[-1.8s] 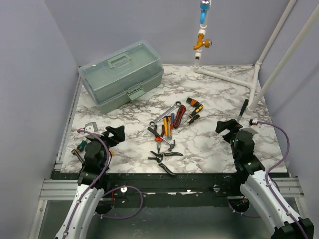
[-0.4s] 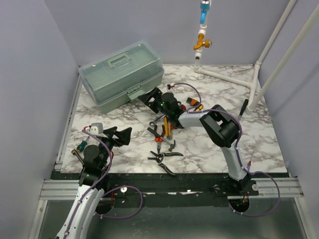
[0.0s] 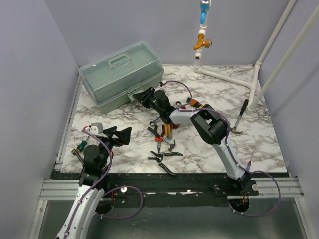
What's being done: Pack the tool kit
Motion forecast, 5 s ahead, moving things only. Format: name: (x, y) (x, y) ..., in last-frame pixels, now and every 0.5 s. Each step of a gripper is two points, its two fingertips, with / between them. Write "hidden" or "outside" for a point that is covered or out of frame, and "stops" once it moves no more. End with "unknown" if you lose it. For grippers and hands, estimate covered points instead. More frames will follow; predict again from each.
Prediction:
green toolbox with clear lid: (122, 77) (121, 77) (121, 77) (121, 77) (121, 77) (121, 77) (125, 79) (137, 87) (144, 92) stops
small claw hammer with black handle: (162, 138) (162, 138) (162, 138) (162, 138) (162, 138) (162, 138) (162, 138) (166, 138) (169, 137) stops
robot's left gripper: (116, 126)/(130, 127) (116, 126)/(130, 127) (117, 126)/(131, 127) (114, 116)/(129, 113) (90, 59)/(111, 55) (90, 39)/(107, 39) (101, 57)/(112, 52) (125, 78)/(137, 76) (122, 68)/(136, 67) (127, 52)/(142, 53) (128, 65)/(143, 66)
robot's right gripper: (134, 96)/(136, 98) (143, 104)/(143, 105) (144, 101)/(145, 102) (146, 105)/(147, 106) (152, 109)/(153, 109) (155, 115)/(156, 115) (156, 115)/(157, 116) (168, 105)/(169, 106) (168, 106)/(169, 106) (167, 103)/(168, 104) (166, 103)/(166, 104)

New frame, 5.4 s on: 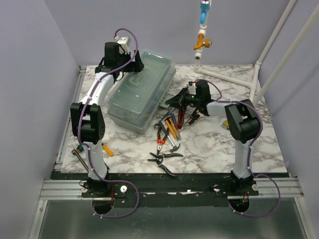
green toolbox with clear lid: (141, 92) (141, 92) (141, 92) (140, 92) (143, 92) (148, 94) (153, 95) (156, 95) (157, 94) (159, 94) (161, 93)
yellow utility knife: (172, 128) (172, 128) (172, 128) (172, 128) (173, 129) (175, 129) (177, 130) (179, 131) stops
small claw hammer with black handle: (169, 137) (169, 137) (169, 137) (169, 137) (170, 137) (171, 137) (172, 136) (173, 136) (174, 136) (175, 136) (177, 136)
robot's left gripper: (128, 66)/(142, 66) (127, 66)/(142, 66) (128, 66)/(143, 67) (126, 66)/(142, 68) (134, 67)/(150, 71) (140, 71)/(157, 76) (148, 74)/(165, 78) (151, 75)/(168, 79) (151, 75)/(168, 79) (153, 74)/(170, 77) (155, 74)/(172, 78)
robot's right gripper: (166, 103)/(166, 104) (166, 103)/(167, 104) (166, 102)/(167, 103) (165, 97)/(166, 98) (170, 99)/(171, 100) (174, 98)/(175, 99) (176, 98)/(177, 98) (179, 97)/(180, 98) (179, 97)/(181, 97) (183, 93)/(184, 94) (187, 94)/(188, 94)

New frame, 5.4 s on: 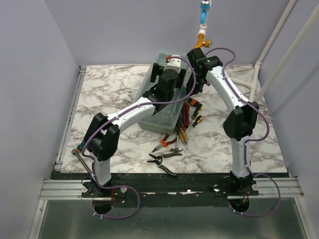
green toolbox with clear lid: (162, 93) (163, 93) (163, 93) (162, 93) (162, 93) (162, 93) (157, 94) (154, 96) (150, 95) (143, 96) (143, 94)
robot's left gripper: (158, 76)/(175, 80) (159, 75)/(176, 79) (154, 76)/(171, 84) (146, 80)/(162, 87) (130, 82)/(145, 84) (137, 95)/(147, 93) (133, 96)/(144, 94) (129, 97)/(141, 95) (126, 98)/(138, 95) (113, 102)/(129, 99) (117, 104)/(131, 100)
robot's right gripper: (188, 93)/(190, 94) (189, 94)/(191, 95) (189, 79)/(197, 84) (188, 84)/(199, 90) (178, 79)/(191, 86) (172, 83)/(185, 89) (165, 88)/(177, 94) (157, 85)/(169, 90) (151, 79)/(164, 84) (141, 77)/(152, 82) (139, 77)/(150, 82)

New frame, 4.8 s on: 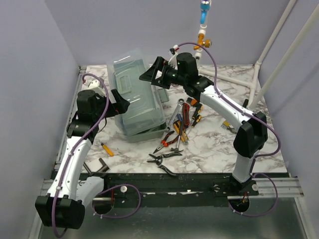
green toolbox with clear lid: (138, 97) (151, 91) (157, 88) (157, 88) (157, 89) (157, 90) (156, 93) (157, 96) (157, 99) stops
silver ratchet wrench: (174, 116) (180, 116) (183, 116) stops
blue-handled screwdriver: (182, 126) (189, 125) (192, 125) stops
yellow utility knife: (180, 132) (188, 136) (193, 137) stops
small claw hammer with black handle: (179, 136) (184, 138) stops
small black and yellow screwdriver: (193, 124) (198, 126) (202, 128) stops
robot's left gripper: (114, 105)/(130, 102) (124, 96)/(136, 93) (132, 93)/(145, 92) (130, 90)/(143, 86) (134, 83)/(147, 77) (132, 81)/(144, 74) (133, 88)/(144, 83) (126, 86)/(137, 81) (121, 92)/(133, 88) (118, 93)/(129, 88) (117, 92)/(129, 87)
robot's right gripper: (139, 78)/(150, 83) (141, 74)/(153, 79) (137, 78)/(151, 81) (161, 63)/(178, 63) (170, 71)/(183, 72) (171, 77)/(173, 77) (165, 84)/(175, 83) (152, 74)/(164, 74) (137, 85)/(149, 85) (136, 87)/(149, 87) (135, 88)/(148, 88)

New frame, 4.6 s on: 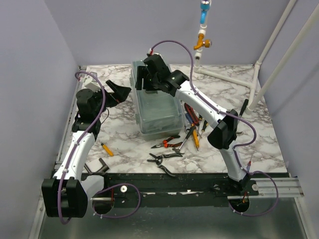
green toolbox with clear lid: (157, 99) (157, 99) (157, 99) (157, 99) (157, 99) (157, 99) (154, 98) (151, 98) (151, 98) (152, 97) (153, 97)
robot's left gripper: (118, 93)/(129, 87) (117, 91)/(128, 87) (123, 87)/(133, 81) (123, 82)/(132, 76) (113, 85)/(124, 79) (112, 85)/(124, 79) (115, 80)/(126, 74) (126, 78)/(134, 72) (130, 79)/(136, 71) (134, 79)/(136, 76) (145, 78)/(146, 78)
robot's right gripper: (136, 87)/(148, 87) (136, 87)/(148, 88) (141, 85)/(148, 90) (142, 75)/(152, 79) (139, 87)/(152, 87) (135, 88)/(148, 88) (131, 85)/(141, 88) (129, 83)/(136, 87) (129, 83)/(137, 88) (130, 84)/(137, 88) (147, 79)/(154, 85)

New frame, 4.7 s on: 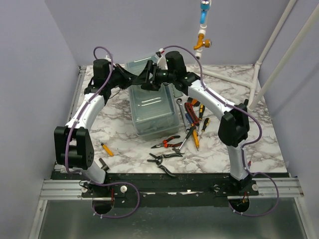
green toolbox with clear lid: (153, 97) (154, 96) (155, 95) (155, 95) (153, 95) (152, 95) (150, 96) (148, 96) (146, 98) (144, 99) (143, 100)
robot's left gripper: (138, 78)/(139, 77) (148, 77)/(148, 76) (148, 73)/(149, 72) (136, 71)/(137, 71) (131, 71)/(131, 71) (129, 72)/(129, 72) (117, 75)/(117, 75) (106, 82)/(106, 82) (97, 99)/(104, 90) (84, 108)/(93, 97) (92, 117)/(99, 105)
robot's right gripper: (133, 84)/(140, 89) (164, 69)/(172, 75) (178, 77)/(188, 83) (183, 86)/(192, 90) (177, 82)/(187, 84) (175, 86)/(182, 87) (176, 86)/(177, 87) (176, 87)/(177, 87) (178, 86)/(179, 87) stops

